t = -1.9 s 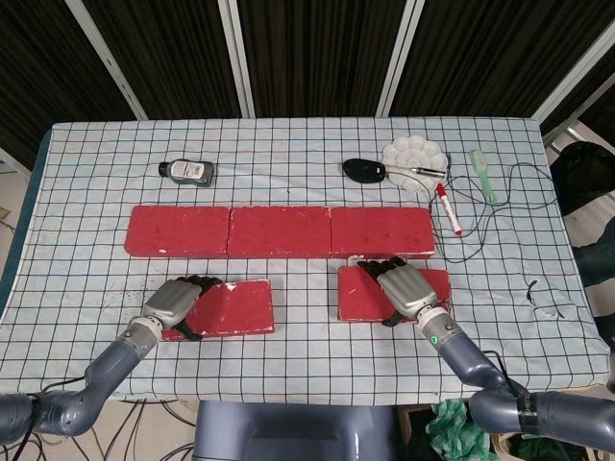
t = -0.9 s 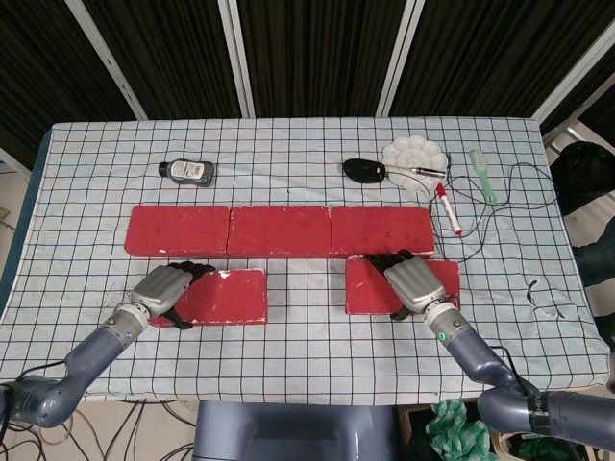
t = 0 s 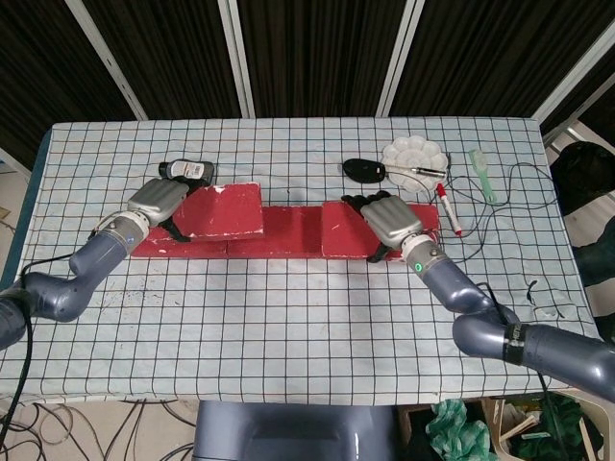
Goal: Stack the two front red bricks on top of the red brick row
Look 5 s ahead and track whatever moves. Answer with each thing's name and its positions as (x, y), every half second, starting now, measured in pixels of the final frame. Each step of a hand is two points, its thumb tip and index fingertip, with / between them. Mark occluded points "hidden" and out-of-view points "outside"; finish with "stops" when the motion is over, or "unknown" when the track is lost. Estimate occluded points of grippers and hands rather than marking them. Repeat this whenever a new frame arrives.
red brick with white chips: (205, 213) (216, 208) (224, 215) (230, 219) stops
red brick: (381, 230) (352, 221) (347, 218) (346, 220) (349, 222) stops
left robot hand: (188, 240)/(209, 185) (200, 234)/(219, 181) (208, 240)/(229, 188) (211, 243)/(234, 192) stops
right robot hand: (368, 260)/(342, 199) (340, 248)/(316, 189) (333, 244)/(310, 186) (332, 245)/(309, 189) (335, 248)/(311, 191) (334, 250)/(310, 193) (338, 250)/(313, 195) stops

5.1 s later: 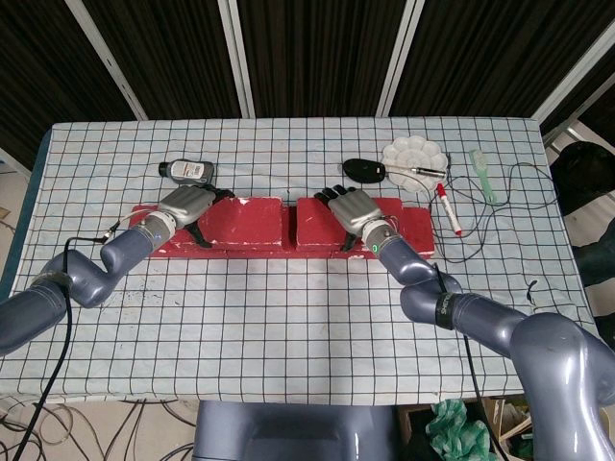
left robot hand: (210, 246)/(234, 196) (211, 247)/(235, 196) (214, 247)/(237, 197) (219, 247)/(241, 197) (221, 247)/(243, 197) (223, 247)/(246, 197) (222, 247)/(245, 195) (220, 247)/(243, 194) (213, 247)/(238, 193) (208, 246)/(233, 192) (194, 241)/(220, 186)
right robot hand: (341, 250)/(315, 195) (341, 249)/(314, 193) (342, 249)/(314, 192) (344, 247)/(317, 190) (347, 246)/(321, 189) (350, 245)/(324, 187) (352, 245)/(326, 187) (352, 245)/(327, 187) stops

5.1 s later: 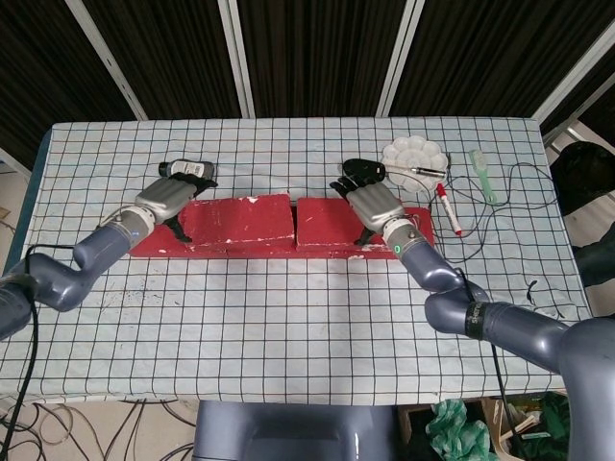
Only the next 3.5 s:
left robot hand: (190, 240)/(217, 184) (138, 263)/(163, 211) (152, 264)/(176, 212) (163, 258)/(185, 206) (169, 256)/(190, 203) (169, 254)/(190, 201) (152, 254)/(171, 196) (123, 257)/(135, 190)
right robot hand: (355, 243)/(331, 184) (359, 240)/(337, 181) (370, 237)/(350, 177) (373, 237)/(354, 177) (375, 236)/(356, 176) (377, 235)/(359, 173) (397, 236)/(382, 172) (444, 241)/(436, 170)

